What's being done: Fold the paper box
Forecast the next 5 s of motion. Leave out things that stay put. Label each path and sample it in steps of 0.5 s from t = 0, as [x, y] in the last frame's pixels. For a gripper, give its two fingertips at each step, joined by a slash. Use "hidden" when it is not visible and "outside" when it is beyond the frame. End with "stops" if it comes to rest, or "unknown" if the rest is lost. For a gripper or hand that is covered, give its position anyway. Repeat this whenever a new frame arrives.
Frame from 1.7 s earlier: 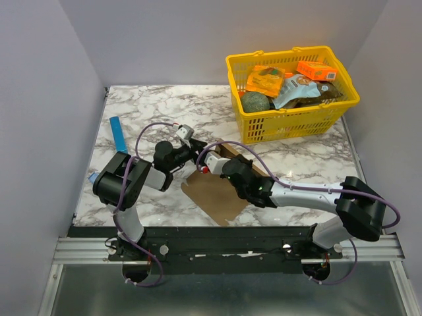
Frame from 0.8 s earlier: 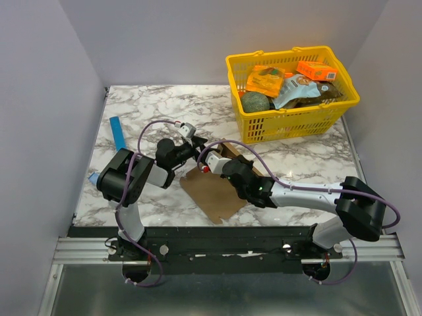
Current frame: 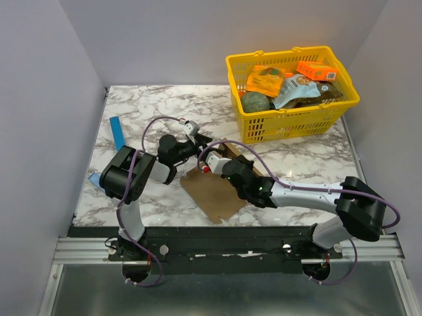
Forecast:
brown cardboard box: [221, 180] [220, 180] [219, 180] [219, 181] [218, 182] [216, 183] [217, 192] [217, 201] [216, 197] stops
robot's left gripper: [213, 139]/[223, 149] [219, 141]/[225, 148] [221, 143]/[224, 146] [220, 145]/[222, 147] [216, 156]/[216, 156] [209, 152]/[217, 157] [213, 149]/[216, 151] [203, 162]/[203, 162] [193, 153]/[193, 153] [192, 159]/[192, 159] [194, 160]/[194, 160]
robot's right gripper: [239, 156]/[239, 156] [240, 156]/[240, 156] [240, 156]/[240, 156] [239, 157]/[239, 157] [237, 158]/[237, 158] [235, 159]/[235, 159] [231, 163]/[231, 163] [225, 168]/[235, 155] [223, 154]/[244, 152] [226, 163]/[238, 171] [231, 154]/[239, 166]

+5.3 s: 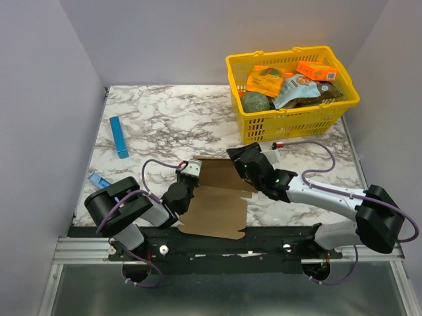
brown cardboard box: [218, 196] [223, 195] [231, 189] [233, 182] [235, 179] [239, 178] [242, 177] [245, 177] [248, 178] stops
robot's left gripper: [195, 161]/[195, 161] [195, 161]/[195, 161] [189, 151]/[210, 159] [179, 151]/[199, 159] [174, 160]/[192, 164] [192, 164]/[204, 171] [197, 167]/[209, 175] [202, 163]/[212, 170] [207, 159]/[216, 165] [210, 155]/[219, 160] [212, 151]/[221, 157]
robot's right gripper: [229, 149]/[234, 160] [228, 157]/[229, 160] [231, 152]/[231, 152] [237, 150]/[237, 150] [239, 152]/[239, 152] [240, 152]/[240, 152] [242, 151]/[242, 151] [245, 150]/[245, 150] [247, 149]/[247, 149] stops

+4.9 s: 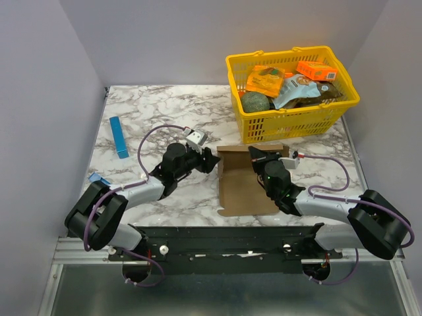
brown cardboard box: [251, 180] [246, 178] [244, 178] [241, 178] [241, 178] [241, 178] [241, 177] [241, 176] [240, 175] [237, 172] [237, 171]
robot's left gripper: [211, 152]/[220, 158] [214, 151]/[223, 156] [213, 152]/[223, 158] [209, 151]/[220, 157] [199, 151]/[217, 162] [194, 164]/[208, 172] [199, 159]/[211, 165] [202, 156]/[214, 162] [203, 153]/[218, 161] [201, 152]/[214, 158] [198, 151]/[216, 158]
robot's right gripper: [250, 148]/[250, 148] [246, 150]/[246, 150] [245, 150]/[245, 150] [244, 151]/[244, 151] stops

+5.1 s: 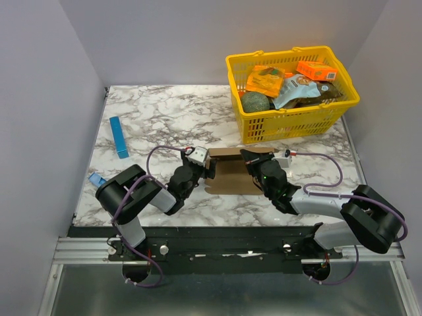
robot's left gripper: [198, 151]/[216, 158] [205, 152]/[213, 156] [200, 150]/[217, 158] [204, 149]/[217, 156] [207, 150]/[215, 155] [208, 150]/[214, 152] [202, 147]/[216, 153] [207, 145]/[219, 152] [211, 144]/[225, 154] [204, 139]/[219, 152] [201, 151]/[212, 159]

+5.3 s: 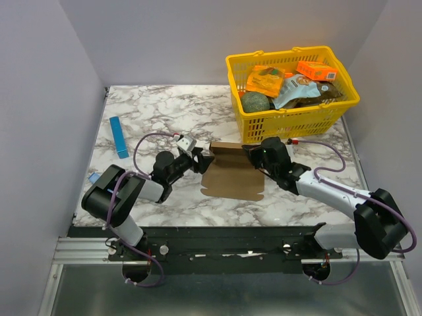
robot's left gripper: [204, 148]/[214, 156] [208, 144]/[217, 151] [210, 143]/[220, 151] [210, 142]/[218, 147] [212, 140]/[217, 143] [210, 141]/[227, 151] [204, 149]/[218, 161] [200, 156]/[210, 164] [205, 150]/[212, 155] [208, 149]/[213, 152] [210, 146]/[213, 148]

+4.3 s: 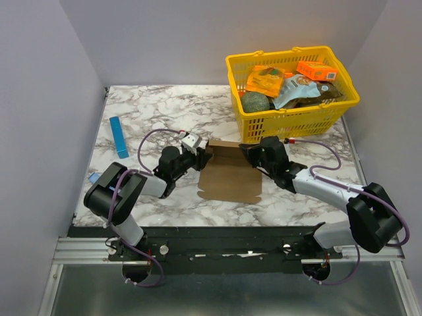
brown cardboard box: [231, 172] [230, 170] [229, 169] [229, 169] [229, 169] [229, 169] [229, 169] [227, 172] [225, 181] [224, 191] [223, 196]
robot's left gripper: [206, 149]/[211, 153] [209, 148]/[214, 150] [211, 145]/[213, 146] [207, 144]/[209, 144] [206, 143]/[211, 144] [208, 142]/[209, 142] [207, 143]/[207, 143] [204, 146]/[204, 146] [206, 154]/[206, 154] [213, 163]/[213, 163] [212, 163]/[212, 163]
robot's right gripper: [240, 147]/[240, 147] [240, 146]/[240, 146] [240, 145]/[240, 145] [239, 146]/[239, 146] [239, 146]/[239, 146] [239, 146]/[239, 146] [239, 147]/[239, 147] [245, 150]/[249, 161] [255, 153]/[267, 157] [243, 162]/[257, 155] [234, 174]/[246, 166]

